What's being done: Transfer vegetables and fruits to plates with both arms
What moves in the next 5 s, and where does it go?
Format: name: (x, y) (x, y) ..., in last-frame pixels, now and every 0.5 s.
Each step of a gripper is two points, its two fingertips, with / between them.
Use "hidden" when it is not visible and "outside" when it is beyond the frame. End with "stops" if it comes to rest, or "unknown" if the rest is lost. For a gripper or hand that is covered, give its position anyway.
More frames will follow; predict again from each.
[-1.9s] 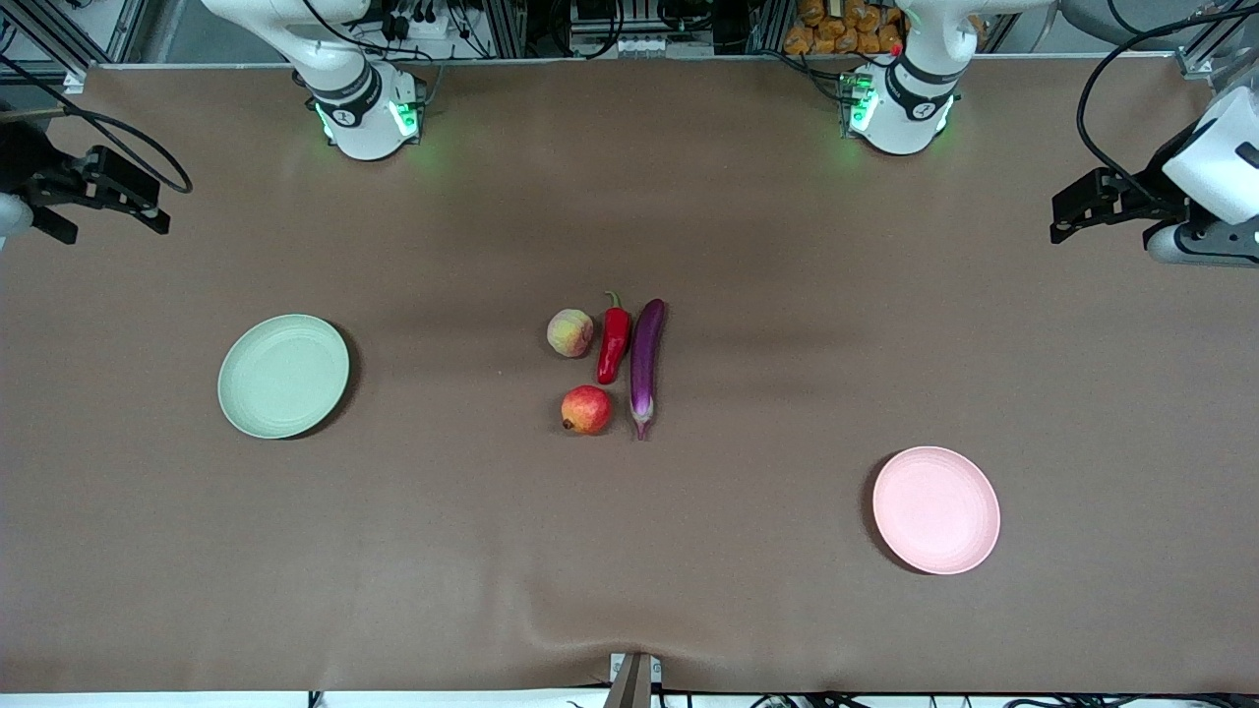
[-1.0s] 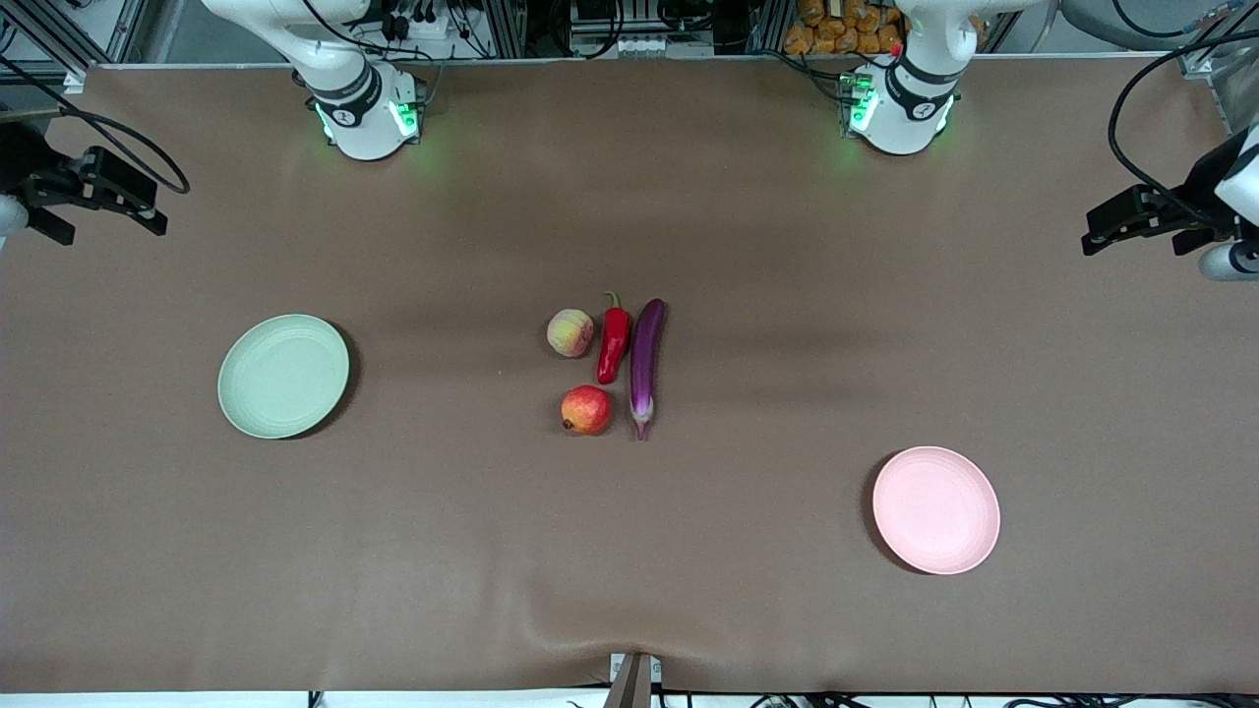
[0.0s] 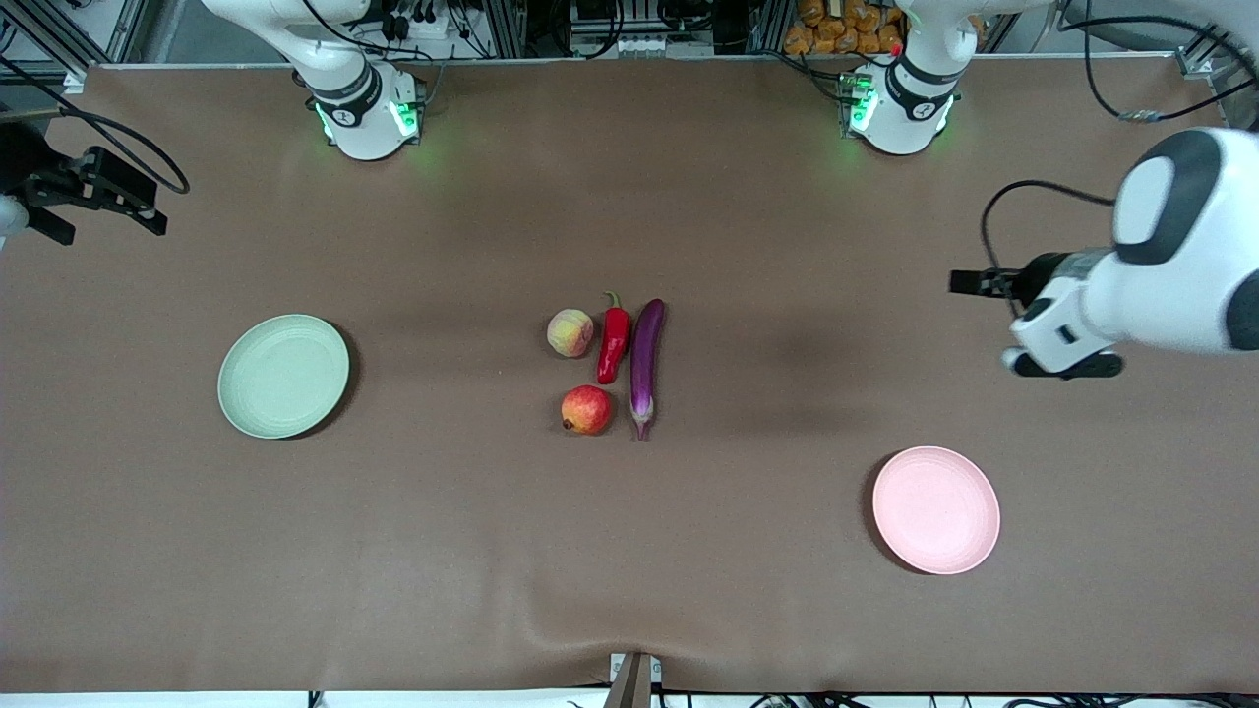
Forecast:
purple eggplant: (645, 366) (645, 366) (645, 366) (645, 366) (645, 366) (645, 366) (646, 366) (648, 367) (649, 368) (689, 384) (739, 404)
robot's left gripper: (955, 280)/(1019, 281) (834, 325)/(893, 325) (758, 349)/(815, 346) (699, 352)/(754, 347) (665, 367)/(717, 360) (625, 352)/(676, 345) (613, 350)/(663, 342) (619, 354)/(669, 347) (631, 360)/(674, 353) (643, 369)/(664, 365) (693, 394)/(715, 386)

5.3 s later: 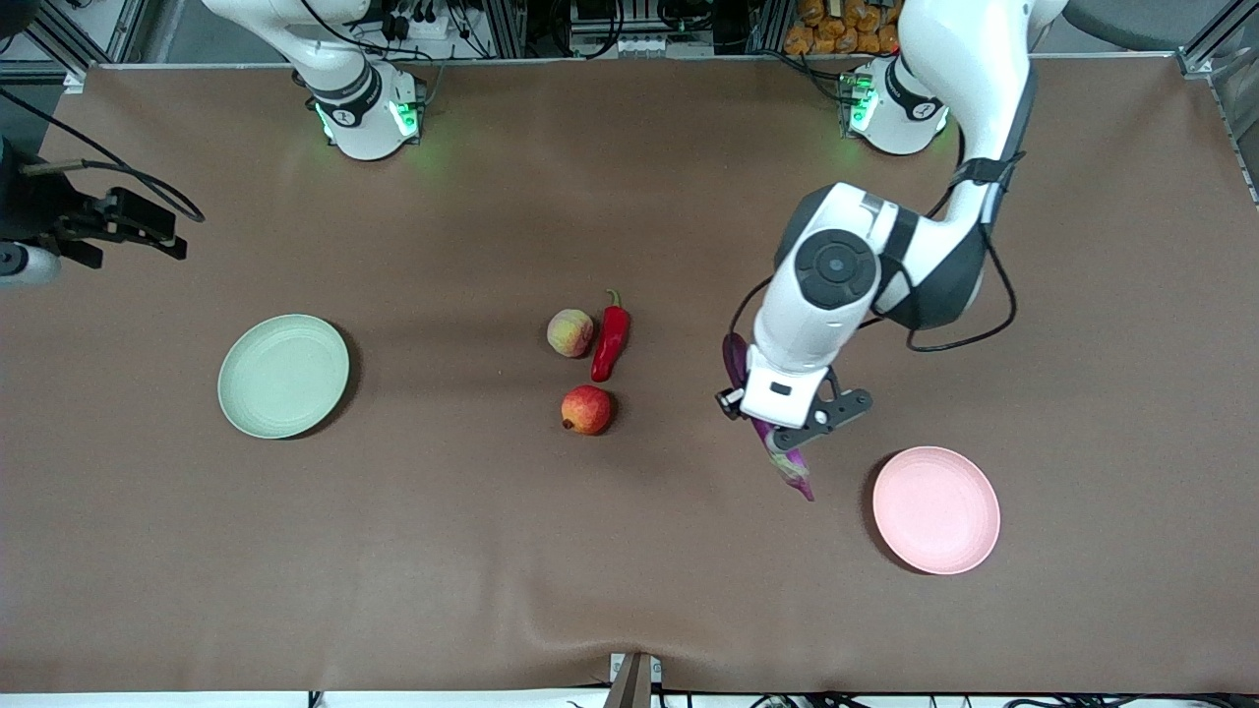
purple eggplant: (765, 415) (853, 468) (935, 516) (982, 536) (986, 523) (955, 511) (945, 515) (932, 517) stops
red pomegranate: (586, 409) (586, 409) (586, 409) (586, 409) (586, 409) (586, 409) (586, 409) (586, 410) (560, 418) (485, 422) (382, 398)
robot's left gripper: (742, 413)/(763, 403) (801, 437)/(823, 427) (918, 520)/(938, 511) (956, 536)/(975, 528) (961, 515)/(982, 509) (934, 499)/(955, 497) (927, 515)/(964, 512) (925, 522)/(979, 517) (934, 533)/(991, 527) (947, 546)/(1003, 534) (907, 543)/(961, 528)
robot's right gripper: (106, 261)/(183, 252) (212, 374)/(278, 363) (319, 395)/(383, 395) (442, 386)/(496, 399) (540, 388)/(588, 404) (544, 394)/(591, 410) (559, 402)/(603, 421) (564, 403)/(604, 420) (555, 410)/(591, 425) (448, 422)/(488, 439) (316, 413)/(357, 421)

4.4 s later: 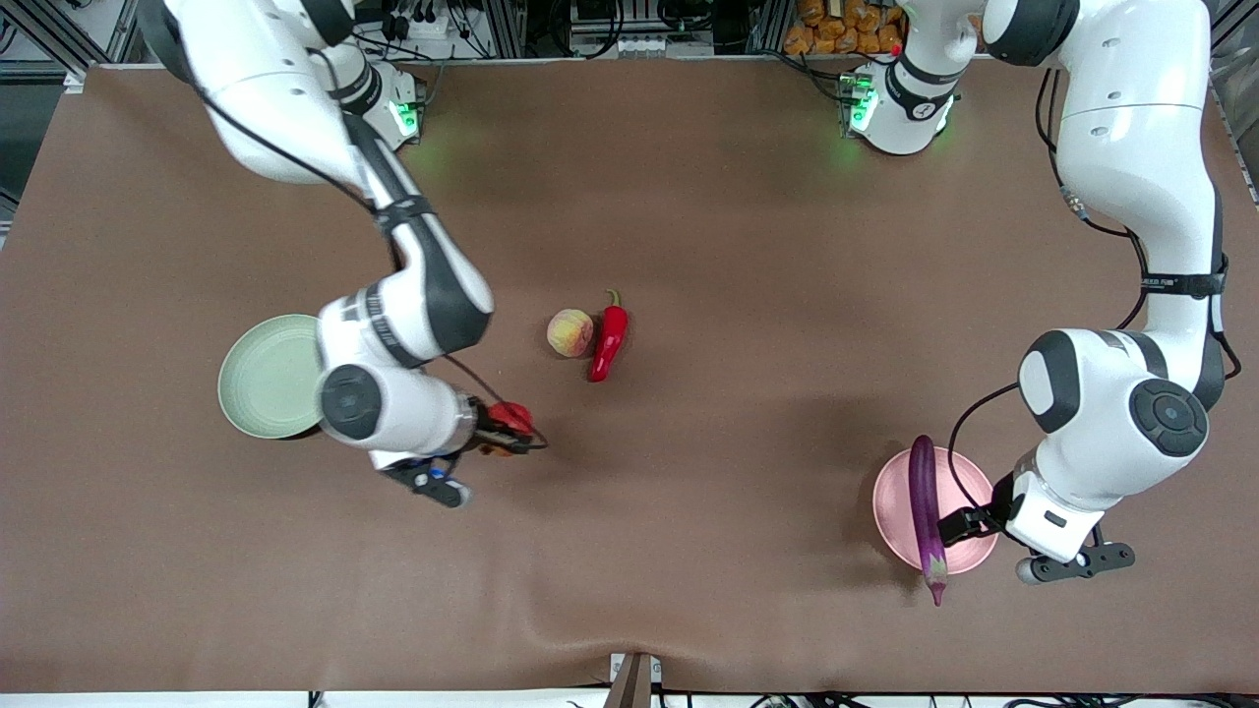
red chili pepper: (610, 338) (610, 338) (610, 338) (610, 338) (610, 338) (610, 338) (611, 339) (616, 340) (624, 349) (661, 379) (781, 441)
red pomegranate: (508, 427) (404, 404) (301, 380) (273, 357) (272, 343) (276, 336) (285, 333) (282, 334) (281, 334) hidden (281, 334)
robot's left gripper: (946, 543)/(1003, 532) (924, 545)/(979, 530) (777, 504)/(834, 496) (613, 396)/(669, 395) (592, 341)/(643, 341) (592, 340)/(643, 340) (596, 343)/(645, 342) (607, 346)/(625, 345) (610, 351)/(626, 349) (639, 379)/(657, 376) (776, 451)/(793, 444)
robot's right gripper: (482, 421)/(522, 438) (340, 420)/(381, 430) (266, 381)/(306, 385) (250, 355)/(285, 357) (249, 345)/(285, 346) (223, 362)/(273, 357) (267, 365)/(319, 373) (313, 358)/(366, 371) (355, 348)/(410, 363) (422, 337)/(474, 355) (507, 321)/(556, 340)

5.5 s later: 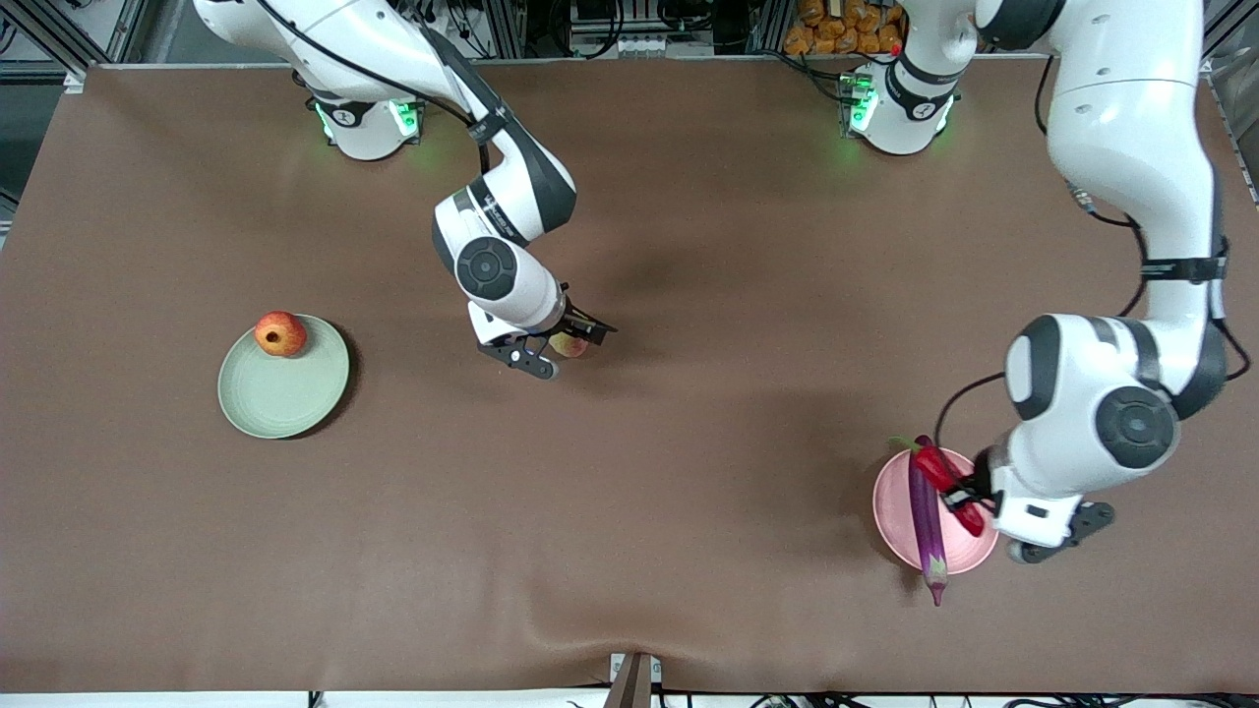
red chili pepper: (946, 486) (1000, 507) (986, 513) (964, 516) stops
yellow-pink peach: (570, 332) (572, 334) (499, 346) (339, 375) (272, 392) (271, 402) stops
robot's left gripper: (947, 498)/(963, 489) (1000, 517)/(1019, 511) (985, 522)/(1004, 520) (958, 523)/(994, 520) (961, 534)/(1021, 529) (962, 480)/(1025, 470) (970, 402)/(1037, 398) (1014, 328)/(1088, 327) (1067, 250)/(1154, 246) (1082, 200)/(1175, 199) (1098, 200)/(1191, 199)
robot's right gripper: (544, 317)/(590, 336) (550, 327)/(589, 344) (475, 341)/(511, 357) (273, 375)/(312, 381) (254, 393)/(291, 397) (242, 398)/(288, 401) (200, 412)/(258, 410) (154, 351)/(226, 336) (62, 247)/(150, 231) (77, 239)/(163, 220) (68, 222)/(155, 202)

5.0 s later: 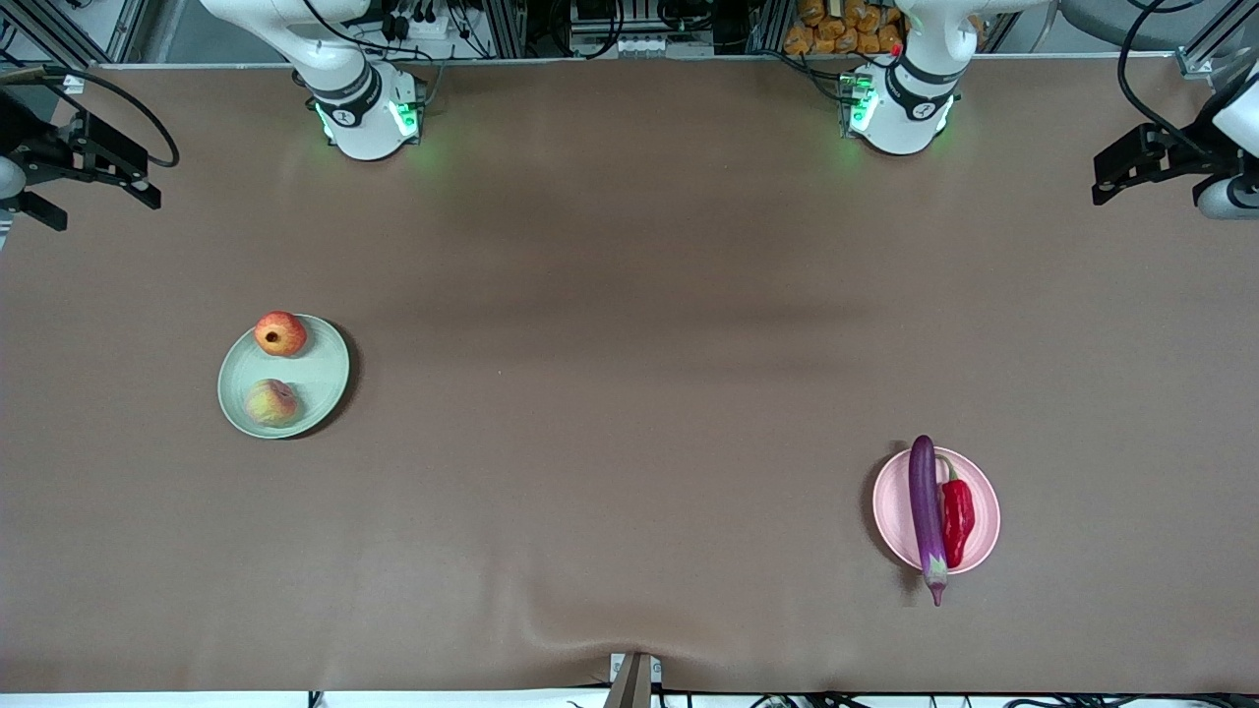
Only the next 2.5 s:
robot's left gripper: (1096, 200)/(1188, 200) (1093, 199)/(1185, 200) (1088, 199)/(1180, 200) (1096, 199)/(1188, 199) (1099, 199)/(1191, 199) (1093, 239)/(1183, 240)

